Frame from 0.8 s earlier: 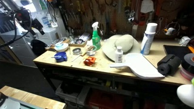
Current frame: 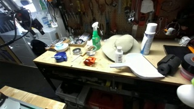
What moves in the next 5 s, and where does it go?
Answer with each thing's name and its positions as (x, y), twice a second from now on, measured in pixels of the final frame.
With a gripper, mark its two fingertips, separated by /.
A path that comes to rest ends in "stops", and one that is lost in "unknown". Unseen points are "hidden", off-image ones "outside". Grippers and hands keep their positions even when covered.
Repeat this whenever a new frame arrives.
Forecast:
pen: (57, 57) (57, 57) (57, 57) (57, 57) (57, 57) (57, 57) (57, 57) (57, 57) (58, 57) (58, 56) (60, 53)
gripper: (44, 34)/(36, 35) (44, 34)/(36, 35) (47, 42)/(39, 42) (51, 50)/(45, 51) (49, 56)/(44, 56) (53, 55)/(50, 54) (52, 62)/(51, 59) (53, 61)/(50, 57) (54, 60)/(51, 57) (54, 60)/(53, 59) (56, 57)/(55, 56)

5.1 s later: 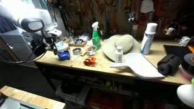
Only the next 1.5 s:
pen: (61, 52) (69, 46) (73, 46) (79, 45)
gripper: (56, 55)/(56, 54) (66, 47)/(65, 47) (68, 49)/(68, 48) (74, 46)/(74, 45)

